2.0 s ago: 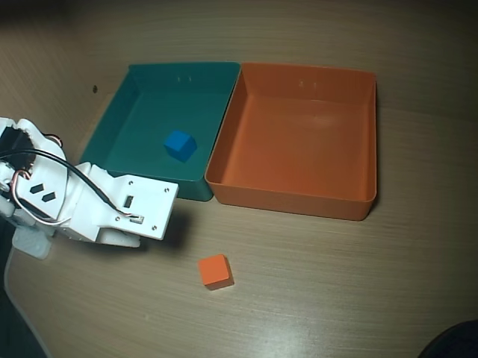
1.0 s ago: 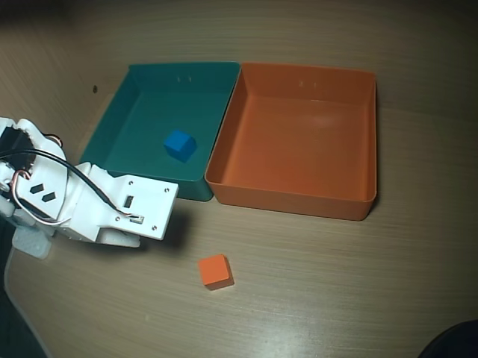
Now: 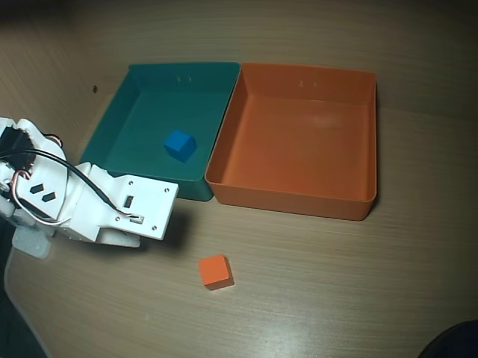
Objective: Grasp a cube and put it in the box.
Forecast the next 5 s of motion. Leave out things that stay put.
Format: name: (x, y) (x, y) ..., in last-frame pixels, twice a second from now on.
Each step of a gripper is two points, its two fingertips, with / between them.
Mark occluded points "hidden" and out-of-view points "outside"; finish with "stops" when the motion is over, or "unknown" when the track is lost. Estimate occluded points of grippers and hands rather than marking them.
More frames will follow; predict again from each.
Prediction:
gripper: (144, 244)/(144, 244) (144, 244)/(144, 244) (144, 244)/(144, 244) (145, 245)/(145, 245) (169, 244)/(169, 244) (200, 243)/(200, 243) (204, 254)/(204, 254) (206, 270)/(206, 270) (219, 274)/(219, 274) stops

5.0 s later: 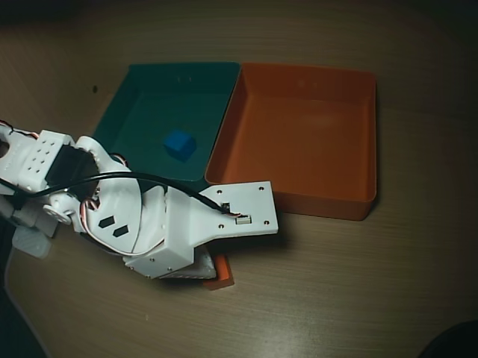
gripper: (219, 274)/(219, 274) (215, 282)/(215, 282) (216, 282)/(216, 282) (216, 283)/(219, 240) (211, 279)/(216, 211) (213, 289)/(217, 223) (220, 295)/(222, 230) (225, 297)/(226, 240) (230, 292)/(231, 269) (231, 292)/(231, 269) (235, 285)/(235, 261)

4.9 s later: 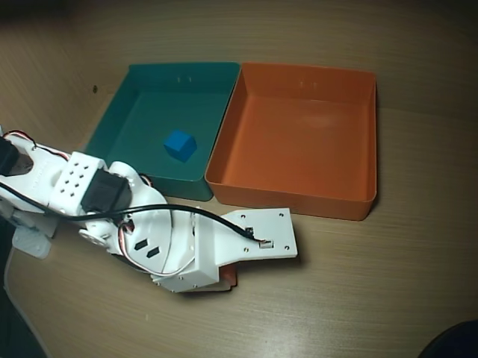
orange cube: (220, 271) (218, 248) (226, 168) (242, 121) (271, 127) (285, 149) (288, 154) stops
gripper: (233, 289)/(234, 265) (234, 267)/(236, 241) (245, 183)/(240, 162) (261, 133)/(254, 114) (290, 139)/(281, 122) (301, 151)/(292, 135) (292, 147)/(268, 101) (292, 147)/(267, 101) (301, 151)/(290, 130) (300, 150)/(300, 150) (300, 150)/(300, 150)

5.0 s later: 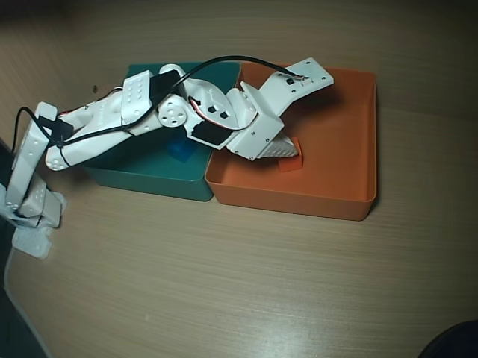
gripper: (300, 150)/(300, 150) (296, 131)/(296, 131) (226, 145)/(226, 145) (130, 222)/(130, 222) (110, 244)/(110, 244) (116, 251)/(116, 251) (99, 251)/(99, 251) stops

